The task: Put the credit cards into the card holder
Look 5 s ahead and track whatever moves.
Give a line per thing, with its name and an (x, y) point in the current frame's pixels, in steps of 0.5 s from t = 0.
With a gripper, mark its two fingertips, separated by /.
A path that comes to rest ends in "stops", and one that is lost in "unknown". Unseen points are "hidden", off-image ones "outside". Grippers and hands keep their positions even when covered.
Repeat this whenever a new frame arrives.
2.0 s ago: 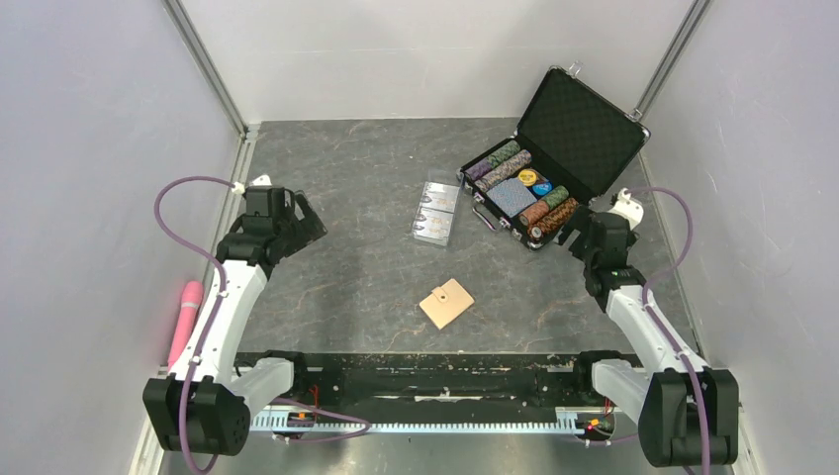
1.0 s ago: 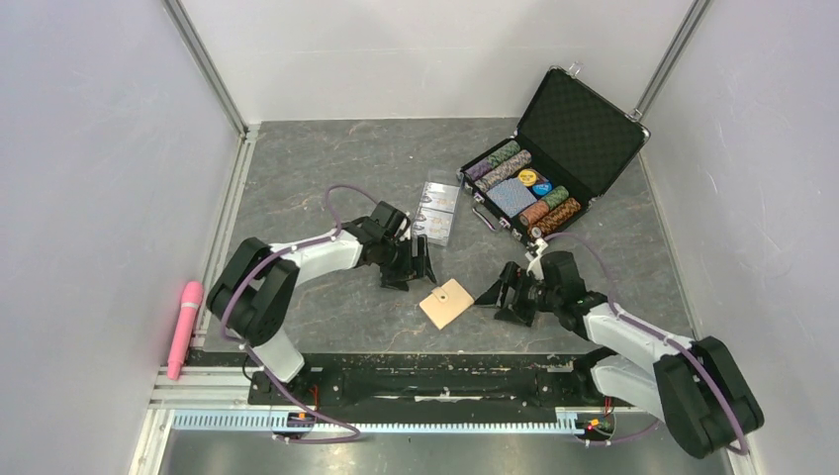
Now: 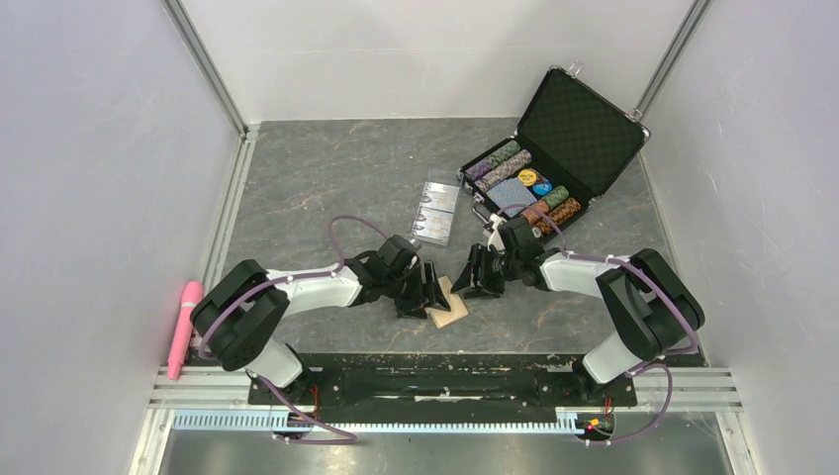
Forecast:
tan card holder: (446, 302) (447, 302) (452, 294) (450, 280) (446, 272) (446, 269) (455, 269) stops
robot's left gripper: (426, 314)/(448, 307) (430, 305)/(438, 300) (427, 303)/(446, 292) (433, 275)/(449, 264) (439, 259)/(439, 259) (419, 258)/(441, 246) (426, 268)/(452, 266) (434, 274)/(457, 272) (447, 270)/(457, 269) (417, 289)/(424, 289) (413, 274)/(439, 267)
robot's right gripper: (452, 291)/(464, 295) (448, 303)/(457, 306) (452, 304)/(453, 304) (447, 287)/(448, 287) (452, 275)/(453, 276) (455, 271)/(455, 271) (466, 271)/(466, 271) stops

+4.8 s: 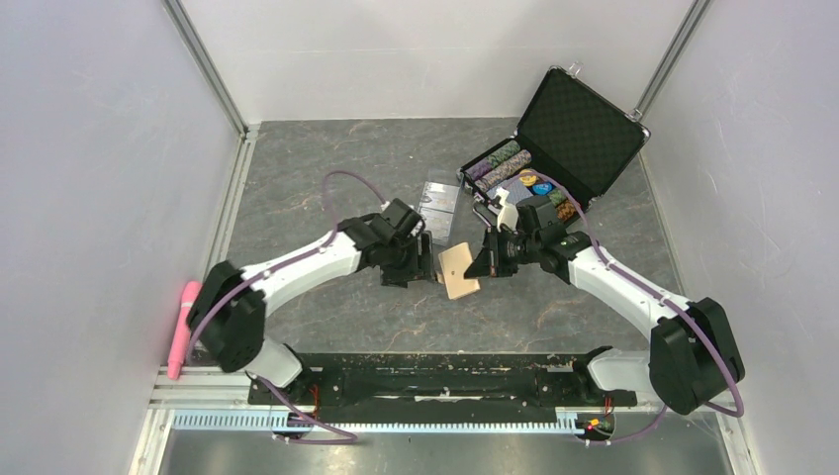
tan card holder: (459, 270) (457, 267) (456, 266) (453, 261) (437, 224) (435, 242) (445, 273) (440, 275) (443, 279) (451, 282) (454, 291)
robot's left gripper: (408, 283)/(435, 279) (429, 275)/(440, 271) (433, 277)/(441, 274) (435, 277)/(435, 277) (436, 211)/(436, 211) (422, 236)/(422, 236) (429, 257)/(429, 257) (431, 266)/(431, 266) (439, 271)/(439, 271) stops
robot's right gripper: (467, 275)/(467, 275) (465, 271)/(465, 271) (465, 271)/(465, 271) (465, 272)/(466, 272) (465, 232)/(487, 228) (467, 223)/(484, 202) (462, 226)/(472, 202) (455, 230)/(460, 206) (444, 255)/(443, 232) (450, 272)/(449, 250) (448, 257)/(448, 230)

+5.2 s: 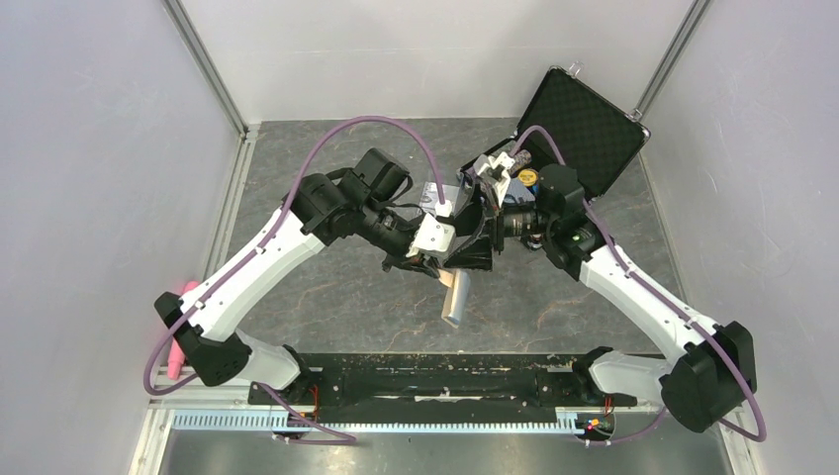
tan card holder: (455, 297) (443, 299) (443, 291) (448, 286) (453, 284) (459, 271) (466, 254) (470, 244) (469, 248) (469, 254) (464, 252)
robot's left gripper: (440, 274)/(440, 274) (434, 273)/(434, 273) (428, 266)/(428, 266) (437, 253)/(437, 253) (449, 242)/(449, 242) (438, 209)/(461, 238) (427, 251)/(449, 249) (446, 251)/(461, 251) (448, 256)/(462, 257) (454, 238)/(469, 241) (459, 241)/(464, 243)
robot's right gripper: (443, 262)/(440, 235) (444, 280)/(439, 256) (450, 290)/(446, 268) (450, 290)/(447, 267) (446, 273)/(446, 272) (455, 242)/(455, 242) (470, 221)/(470, 221) (467, 229)/(467, 229) (467, 234)/(467, 234) stops

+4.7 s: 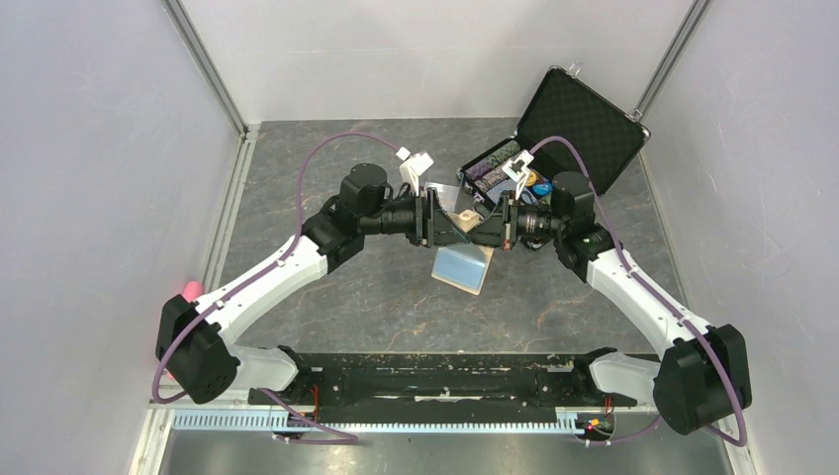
tan card holder: (464, 253) (463, 251) (461, 250) (458, 248) (452, 251) (447, 261) (452, 249) (456, 243) (455, 256) (458, 264) (473, 280)
robot's left gripper: (460, 235)/(469, 238) (450, 239)/(459, 243) (432, 230)/(456, 238) (449, 232)/(450, 233) (446, 232)/(446, 232) (443, 244)/(443, 244) (434, 250)/(443, 251) (443, 253)/(443, 253) (437, 267)/(437, 267) (430, 270)/(437, 271) (396, 227)/(423, 230)
robot's right gripper: (463, 238)/(463, 238) (461, 236)/(461, 236) (461, 236)/(461, 236) (459, 231)/(459, 231) (458, 233)/(462, 225) (449, 251)/(450, 248) (460, 233)/(460, 233) (461, 232)/(462, 231) (463, 241)/(468, 234) (459, 253)/(459, 253) (481, 264)/(481, 264)

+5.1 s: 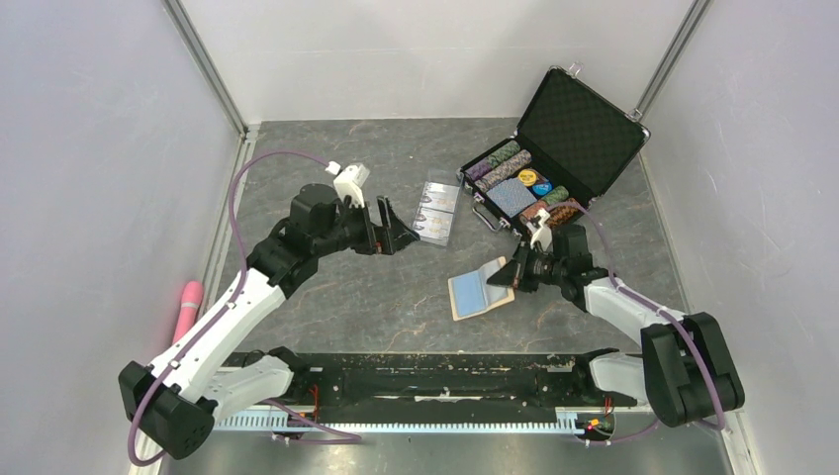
tan card holder: (480, 290) (484, 302) stops
silver credit card: (433, 226) (433, 226) (433, 226) (433, 226) (433, 226) (433, 226) (430, 228) (420, 237) (403, 260) (399, 266) (396, 268)
silver credit card: (439, 197) (439, 197) (439, 197) (439, 197) (439, 197) (439, 197) (439, 199) (438, 210) (426, 236) (423, 243) (422, 247)
robot's left gripper: (390, 233)/(417, 234) (392, 237)/(419, 235) (394, 242)/(421, 240) (395, 258)/(424, 255) (400, 264)/(429, 259) (408, 238)/(432, 230) (411, 235)/(423, 230) (396, 242)/(396, 242) (361, 265)/(382, 268) (359, 267)/(387, 265) (359, 288)/(386, 281)
robot's right gripper: (488, 280)/(488, 280) (493, 294)/(494, 295) (500, 290)/(523, 296) (508, 267)/(523, 267) (504, 301)/(509, 300) (499, 300)/(509, 299) (492, 288)/(503, 287) (488, 275)/(499, 274) (462, 252)/(483, 248) (433, 225)/(454, 216) (444, 233)/(446, 232)

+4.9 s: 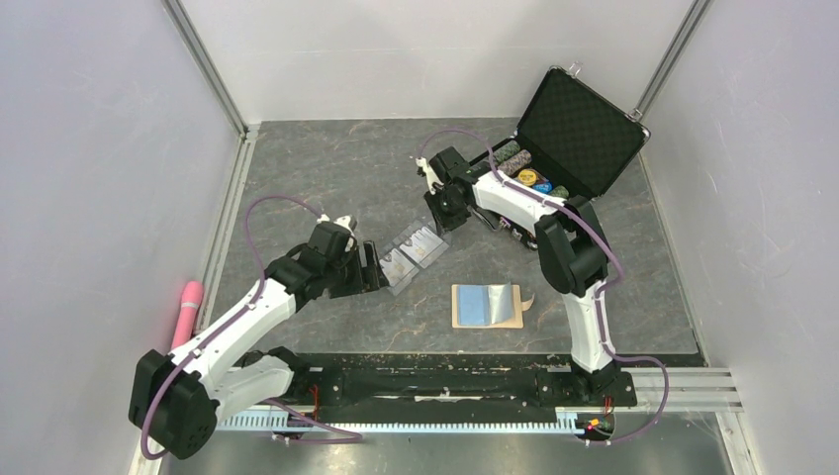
silver credit card: (396, 268) (395, 267) (390, 267) (381, 269) (373, 270) stops
silver credit card: (421, 245) (430, 254) (430, 260) (423, 264) stops
robot's left gripper: (359, 288)/(386, 282) (360, 291)/(388, 282) (379, 247)/(405, 240) (399, 258)/(413, 256) (393, 269)/(398, 268) (386, 271)/(393, 271) (390, 264)/(405, 263) (399, 271)/(414, 269) (414, 271)/(429, 269) (415, 268)/(420, 268) (419, 263)/(421, 263)
robot's right gripper: (441, 233)/(445, 231) (451, 259)/(465, 255) (431, 267)/(446, 264) (427, 263)/(441, 261) (430, 262)/(437, 261) (431, 262)/(438, 261) (433, 264)/(439, 264) (433, 270)/(439, 269) stops

